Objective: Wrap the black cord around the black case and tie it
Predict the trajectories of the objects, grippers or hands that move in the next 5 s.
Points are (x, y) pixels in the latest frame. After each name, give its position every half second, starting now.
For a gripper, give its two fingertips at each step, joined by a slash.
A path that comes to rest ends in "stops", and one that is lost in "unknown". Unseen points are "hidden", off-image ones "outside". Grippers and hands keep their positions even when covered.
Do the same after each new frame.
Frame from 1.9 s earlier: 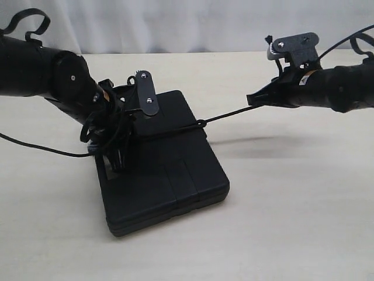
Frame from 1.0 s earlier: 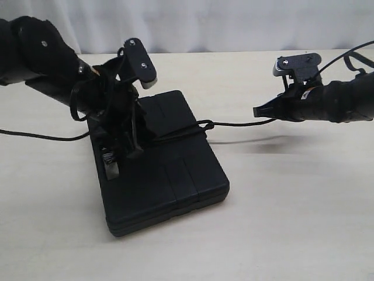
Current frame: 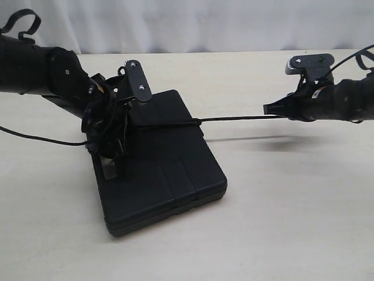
robot's left gripper: (130, 131)/(131, 132) (128, 130)/(128, 131) (127, 128)/(129, 133) (125, 122)/(130, 136) stops
robot's right gripper: (284, 108)/(290, 107) (314, 101)/(340, 102) (285, 105)/(307, 95) (245, 127)/(261, 110) (248, 132)/(254, 125) (284, 125)/(285, 124) (305, 118)/(307, 117) (285, 113)/(286, 112) (238, 129)/(239, 128) (238, 140)/(240, 138) (238, 138)/(240, 137)

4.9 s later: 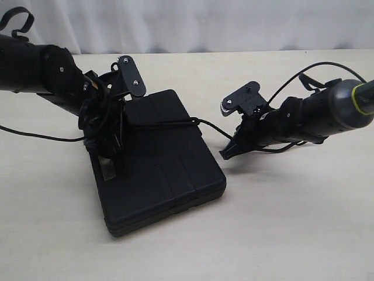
robot's right gripper: (238, 138)/(240, 137) (257, 136)/(258, 135) (271, 138)/(272, 138) (290, 142)/(291, 142) (292, 131)/(293, 131) (288, 138)/(290, 137) (289, 135)/(291, 134) (292, 125)/(293, 125) (287, 130)/(289, 129) (288, 120)/(289, 120) (269, 130)/(271, 130)

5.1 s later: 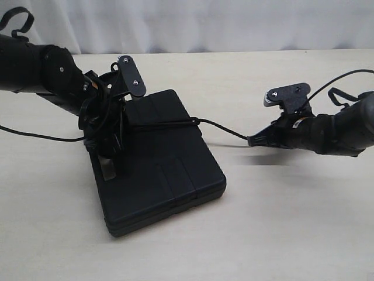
robot's left gripper: (125, 121)/(131, 135) (123, 109)/(136, 137) (115, 52)/(141, 88) outside/(89, 4) outside outside outside outside outside outside outside
robot's right gripper: (270, 133)/(272, 132) (269, 131)/(271, 131) (275, 114)/(277, 114) (318, 79)/(320, 78) (369, 79)/(372, 78) outside outside stops

